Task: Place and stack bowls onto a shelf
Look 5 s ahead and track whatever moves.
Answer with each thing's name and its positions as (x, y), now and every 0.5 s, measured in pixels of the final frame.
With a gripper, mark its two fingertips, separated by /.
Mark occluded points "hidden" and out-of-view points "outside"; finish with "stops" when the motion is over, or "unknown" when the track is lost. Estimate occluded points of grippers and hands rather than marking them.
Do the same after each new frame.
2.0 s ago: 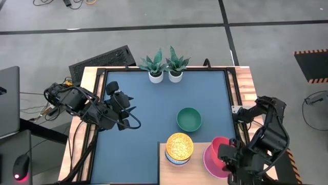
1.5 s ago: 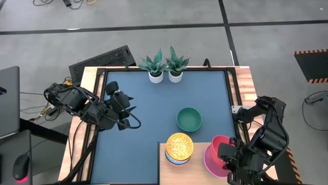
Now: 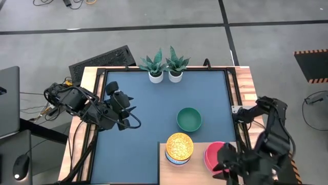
robot's right gripper: (214, 178)/(214, 171) (204, 166)/(204, 166) (202, 165)/(202, 165) (207, 164)/(207, 164) (214, 163)/(214, 163) (211, 162)/(211, 162) (205, 160)/(205, 160) (200, 148)/(200, 148) (197, 137)/(197, 136) (195, 97)/(196, 96) (192, 90)/(197, 85)

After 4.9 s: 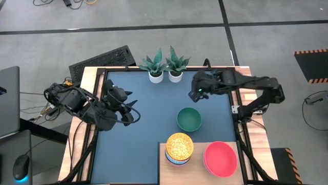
green bowl: (189, 119) (189, 119) (189, 119) (190, 118) (192, 102) (200, 102) (218, 134) (224, 153) (222, 160) stops
robot's right gripper: (194, 87)/(200, 82) (190, 103)/(194, 99) (193, 111)/(196, 107) (197, 110)/(197, 110) (197, 101)/(197, 100) (207, 83)/(207, 83) (224, 113)/(224, 113) (229, 147)/(229, 147) (229, 148)/(230, 147) (230, 148)/(231, 147) (230, 150)/(232, 147)

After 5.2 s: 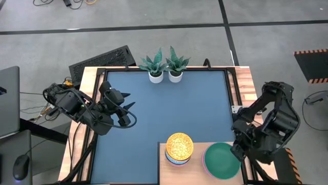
robot's left gripper: (131, 95)/(135, 102) (131, 95)/(135, 102) (131, 94)/(135, 101) (133, 103)/(136, 110) (135, 133)/(129, 143) (114, 112)/(108, 121) (109, 108)/(104, 115) (118, 115)/(114, 120) (125, 117)/(122, 122) (127, 115)/(126, 120) (127, 120)/(125, 126)
robot's right gripper: (231, 149)/(234, 146) (231, 147)/(232, 144) (227, 156)/(228, 153) (225, 145)/(224, 141) (256, 132)/(251, 128) (264, 100)/(260, 96) (255, 104)/(251, 101) (235, 119)/(232, 116) (214, 123)/(213, 119) (205, 109)/(206, 106) (204, 105)/(205, 102)

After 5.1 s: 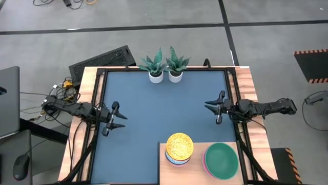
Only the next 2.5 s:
robot's left gripper: (127, 120)/(125, 126) (124, 126)/(120, 131) (124, 128)/(121, 132) (125, 125)/(123, 129) stops

